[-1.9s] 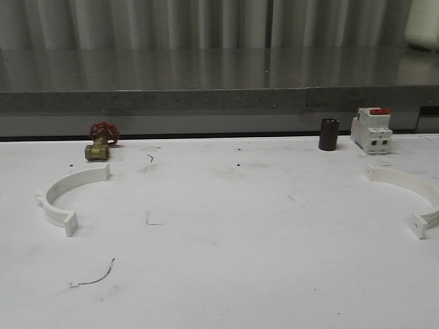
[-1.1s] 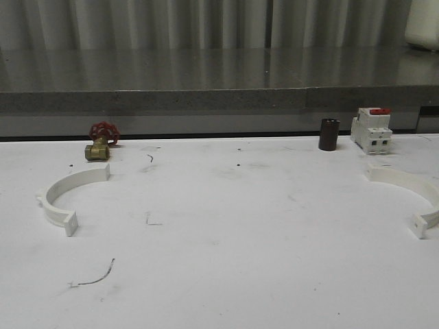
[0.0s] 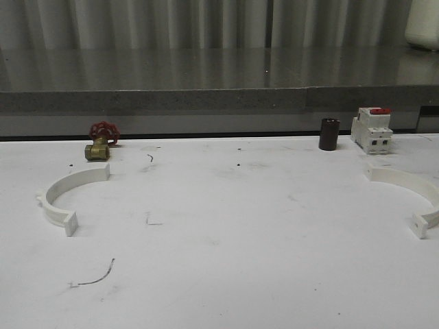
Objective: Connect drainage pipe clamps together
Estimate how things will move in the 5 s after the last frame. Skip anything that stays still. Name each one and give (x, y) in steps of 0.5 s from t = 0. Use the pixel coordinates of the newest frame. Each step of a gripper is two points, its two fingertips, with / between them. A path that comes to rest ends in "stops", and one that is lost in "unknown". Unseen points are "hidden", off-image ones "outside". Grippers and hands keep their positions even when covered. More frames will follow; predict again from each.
white half-ring pipe clamp: (71, 198) (71, 198) (71, 198) (71, 198) (72, 198) (75, 199) (115, 189) (193, 190) (219, 196) (228, 201) (228, 201)
robot's left gripper: outside outside outside (13, 170)/(46, 173) (34, 196)/(66, 198) (45, 198)/(58, 199) (71, 191)/(82, 192) (171, 185)/(183, 185) (198, 197)/(211, 197) (192, 192)/(219, 193) (186, 65)/(212, 69)

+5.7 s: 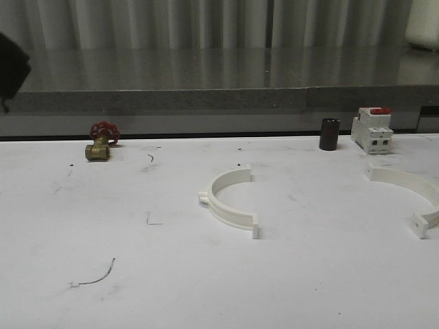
white half-ring pipe clamp: (413, 198) (413, 198) (413, 198) (413, 198) (412, 198) (411, 198) (411, 198) (413, 192) (368, 177) (302, 171) (286, 180)
robot's right gripper: outside outside outside outside (421, 194)/outside (430, 193)/outside (436, 196)/outside outside (381, 160)/(400, 161) (305, 157)/(323, 159) (301, 185)/(319, 187)

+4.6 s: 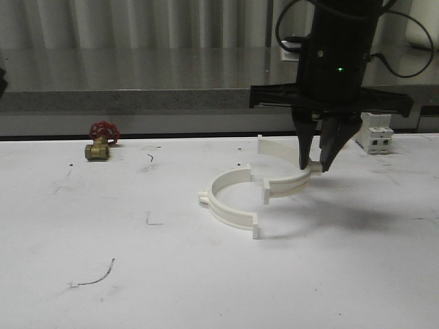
white half-ring pipe clamp: (289, 169) (286, 182) (284, 190) (283, 194) (282, 202) stops
robot's right gripper: (304, 164)/(322, 165) (300, 186)/(317, 187) (297, 182)/(314, 184) (297, 187)/(314, 188) (289, 191)/(314, 193) (287, 182)/(313, 184) (336, 48)/(366, 46) outside outside outside outside

